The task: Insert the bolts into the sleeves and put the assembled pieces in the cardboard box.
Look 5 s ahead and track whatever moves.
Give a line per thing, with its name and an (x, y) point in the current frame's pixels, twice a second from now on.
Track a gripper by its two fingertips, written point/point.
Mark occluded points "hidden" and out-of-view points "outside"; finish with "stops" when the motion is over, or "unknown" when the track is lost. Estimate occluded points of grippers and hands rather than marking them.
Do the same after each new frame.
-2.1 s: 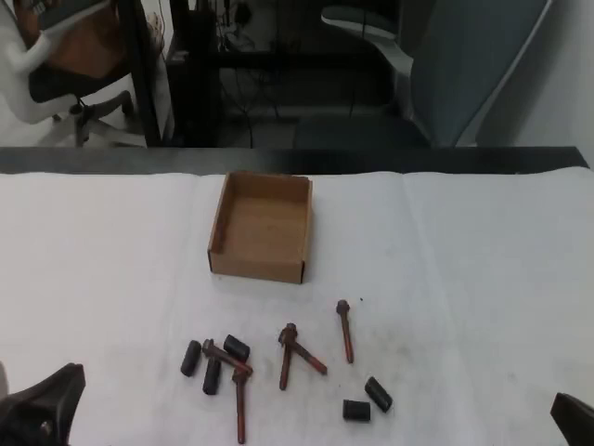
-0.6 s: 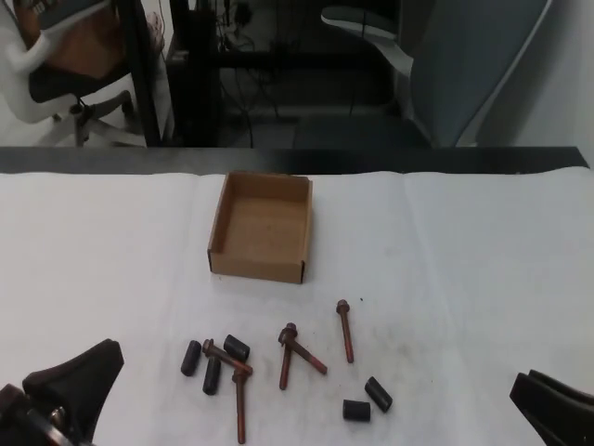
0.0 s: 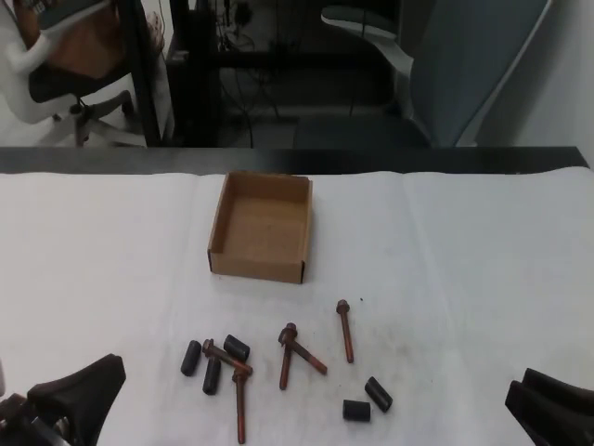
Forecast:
rusty bolt: (240, 405) (240, 405) (240, 405) (240, 405) (240, 405) (241, 405) (242, 404) (250, 340) (260, 261) (267, 201) (268, 190)
black sleeve: (379, 394) (379, 394) (379, 394) (379, 394) (379, 394) (379, 394) (380, 398) (344, 359) (298, 308) (273, 271) (280, 260)
left gripper: (111, 356)/(122, 360) (113, 357)/(123, 361) (147, 359)/(171, 370) (212, 358)/(219, 407) (228, 362)/(226, 398) (233, 364)/(233, 399) (236, 372)/(238, 391) (241, 304)/(250, 319) (247, 217)/(263, 232) (249, 156)/(270, 170) (245, 149)/(267, 162)
right gripper: (508, 398)/(527, 371) (500, 408)/(520, 382) (463, 413)/(480, 391) (381, 361)/(394, 327) (394, 383)/(383, 346) (390, 400)/(372, 377) (387, 406)/(373, 393) (347, 368)/(341, 352) (299, 318)/(301, 299) (272, 283)/(279, 262) (274, 272)/(286, 251)

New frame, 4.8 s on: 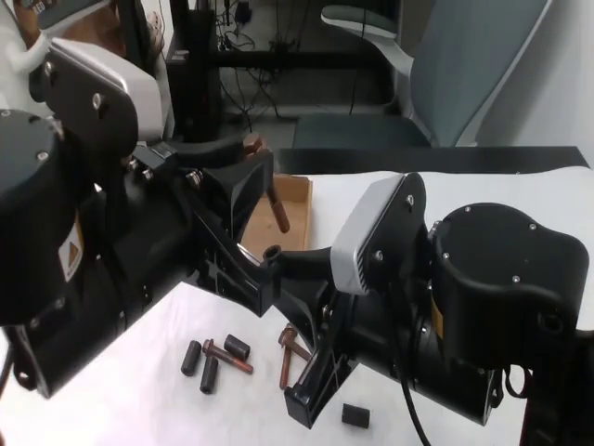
cardboard box: (262, 228) (262, 228) (262, 228) (262, 228) (262, 228) (262, 228) (262, 228) (288, 231) (324, 243) stops
rusty bolt: (268, 183) (268, 200) (275, 230) (290, 250) (321, 226) (299, 211) (278, 195) (278, 251) (296, 256) (296, 256) hidden
rusty bolt: (226, 358) (226, 358) (226, 358) (226, 358) (227, 356) (232, 350) (237, 343) stops
black sleeve: (277, 262) (284, 257) (283, 259) (291, 252) (322, 218) hidden hidden (277, 249) (294, 254) (294, 254) hidden
black sleeve: (209, 375) (209, 375) (209, 375) (209, 375) (210, 373) (217, 361) (225, 348) stops
black sleeve: (237, 348) (237, 348) (237, 348) (237, 348) (237, 346) (241, 340) (245, 334) stops
left gripper: (246, 143)/(268, 156) (244, 158)/(266, 171) (253, 190)/(274, 203) (243, 208)/(273, 224) (179, 187)/(237, 217) (191, 263)/(214, 301) (202, 338)/(192, 384) (184, 359)/(175, 375) (184, 334)/(176, 350) (181, 347)/(175, 363) (130, 223)/(122, 246)
right gripper: (274, 273)/(283, 254) (275, 269)/(290, 248) (275, 272)/(290, 248) (283, 264)/(298, 240) (310, 223)/(323, 203) (289, 205)/(302, 190) (268, 188)/(281, 177) (277, 255)/(286, 240) (308, 228)/(332, 209) (284, 228)/(297, 212) (298, 282)/(303, 265)

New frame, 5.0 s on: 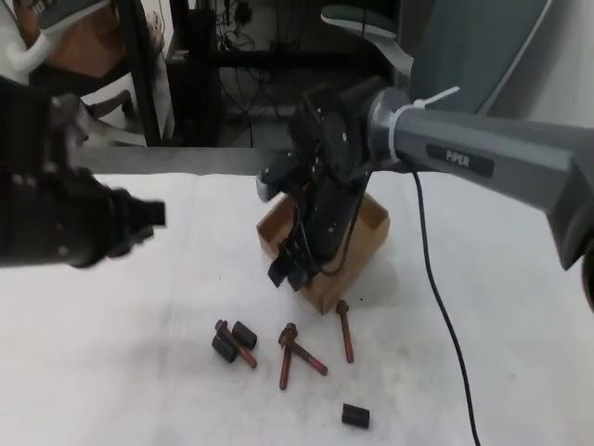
cardboard box: (323, 243) (298, 230) (286, 236) (284, 244) stops
rusty bolt: hidden (278, 275) (287, 266) (285, 259) (288, 255) (291, 251) stops
rusty bolt: (346, 330) (346, 330) (346, 330) (346, 330) (346, 330) (346, 330) (345, 300) (344, 251) (322, 187) (282, 223) (272, 209)
black sleeve: hidden (277, 274) hidden (281, 256) (285, 253) (288, 249) stops
black sleeve: hidden (115, 162) (117, 129) (130, 131) (133, 157) (137, 183) (154, 204) (181, 223) (234, 269) (284, 278) (269, 262)
left gripper: (130, 223)/(122, 246) (114, 167)/(125, 183) (111, 121)/(126, 134) (126, 124)/(144, 138) (127, 149)/(146, 162) (128, 175)/(148, 186) (144, 197)/(163, 206) (170, 216)/(188, 224) (224, 262)/(243, 270) (275, 270)/(293, 280) (261, 255)/(280, 264)
right gripper: (298, 282)/(303, 265) (299, 298)/(303, 284) (299, 277)/(303, 265) (297, 292)/(312, 276) (313, 301)/(328, 286) (329, 310)/(344, 295) (334, 281)/(350, 268) (333, 226)/(348, 215) (312, 160)/(325, 147) (274, 193)/(280, 177) (268, 179)/(273, 163)

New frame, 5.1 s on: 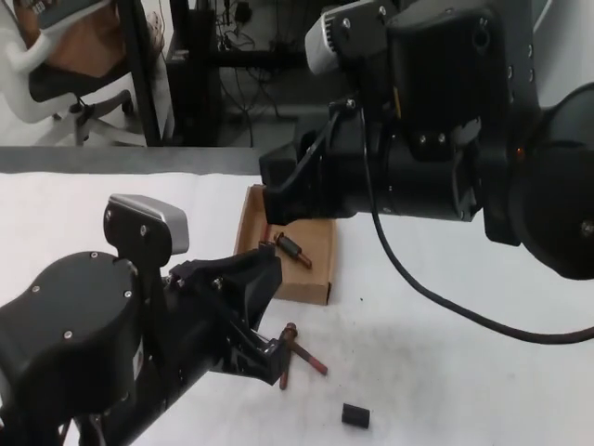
rusty bolt: (270, 206) (269, 210) (270, 210) (267, 232) (265, 249) (269, 229) (276, 230) (286, 251) stops
black sleeve: (266, 258) (266, 288) (263, 266) (263, 267) (264, 254) (270, 224) (278, 217) (283, 262) stops
left gripper: (258, 252)/(278, 261) (258, 282)/(277, 292) (254, 260)/(274, 269) (254, 260)/(274, 271) (257, 243)/(276, 253) (262, 211)/(279, 219) (270, 205)/(285, 212) (255, 196)/(288, 207) (245, 179)/(284, 213) (241, 144)/(285, 198) (234, 192)/(276, 241)
right gripper: (266, 177)/(272, 160) (265, 178)/(272, 162) (267, 176)/(274, 159) (264, 200)/(270, 182) (272, 234)/(277, 215) (304, 247)/(307, 227) (334, 288)/(335, 266) (357, 376)/(353, 353) (364, 427)/(360, 398) (353, 439)/(356, 400) (364, 405)/(368, 373)

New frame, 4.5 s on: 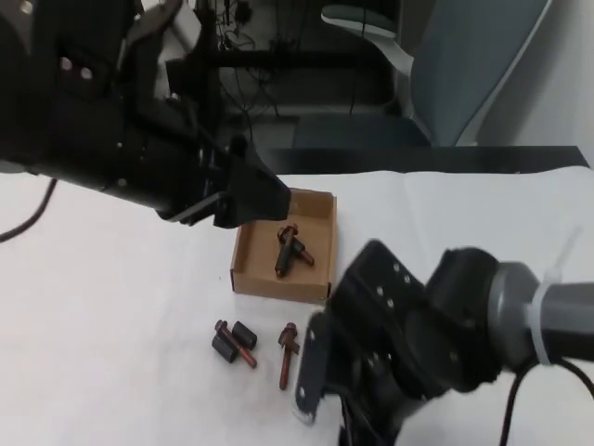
rusty bolt: (303, 354) (303, 354) (303, 354) (303, 354) (303, 354) (304, 354) (310, 335) (314, 294) hidden (271, 162) (279, 182)
rusty bolt: (287, 356) (287, 356) (287, 356) (287, 356) (287, 356) (289, 356) (298, 354) (305, 351) stops
black sleeve: hidden hidden hidden hidden hidden (399, 301) (395, 312) (398, 327) (304, 265) (302, 268) (303, 274)
left gripper: (241, 144)/(285, 198) (234, 192)/(276, 241) (227, 241)/(267, 285) (232, 282)/(270, 319) (254, 314)/(289, 337) (277, 338)/(307, 348) (292, 314)/(310, 320) (293, 267)/(310, 274) (255, 14)/(277, 23) (259, 117)/(282, 130) (266, 138)/(290, 150)
right gripper: (353, 439)/(356, 400) (364, 405)/(368, 373) (376, 371)/(379, 347) (385, 346)/(388, 325) (392, 332)/(391, 310) (396, 323)/(393, 300) (393, 335)/(389, 312) (397, 350)/(393, 326) (297, 282)/(305, 255) (293, 281)/(305, 254) (294, 289)/(306, 261)

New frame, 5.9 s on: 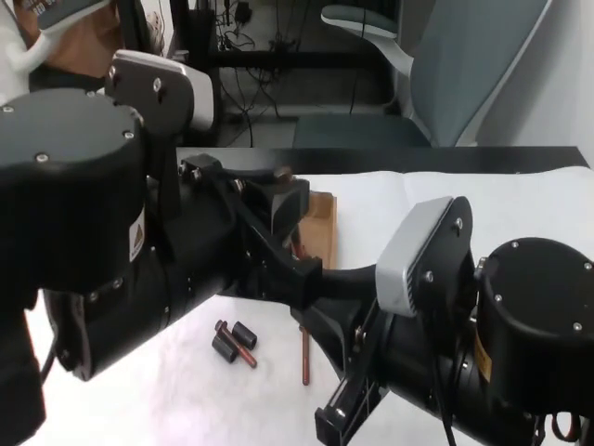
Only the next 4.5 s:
rusty bolt: (293, 218) (300, 263) (340, 272) (341, 217) (306, 187) (295, 205) (299, 231) (302, 258) (302, 265) (302, 268)
black sleeve: (305, 284) hidden (362, 253) (337, 203) (304, 174) (295, 195) (298, 226) (302, 257) (302, 265) (301, 268)
black sleeve: (244, 334) (244, 334) (244, 334) (244, 334) hidden hidden hidden (252, 325) stops
left gripper: (278, 176)/(303, 185) (274, 198)/(327, 227) (222, 218)/(289, 248) (193, 311)/(238, 341) (208, 356)/(238, 384) (213, 344)/(242, 366) (208, 338)/(233, 357) (204, 331)/(224, 348) (200, 334)/(219, 353) (197, 339)/(215, 361)
right gripper: (294, 305)/(308, 275) (300, 293)/(314, 266) (331, 270)/(348, 248) (327, 207)/(343, 189) (296, 177)/(310, 160) (285, 192)/(298, 173) (285, 214)/(297, 190) (285, 236)/(296, 207) (286, 173)/(303, 142) (288, 87)/(311, 58)

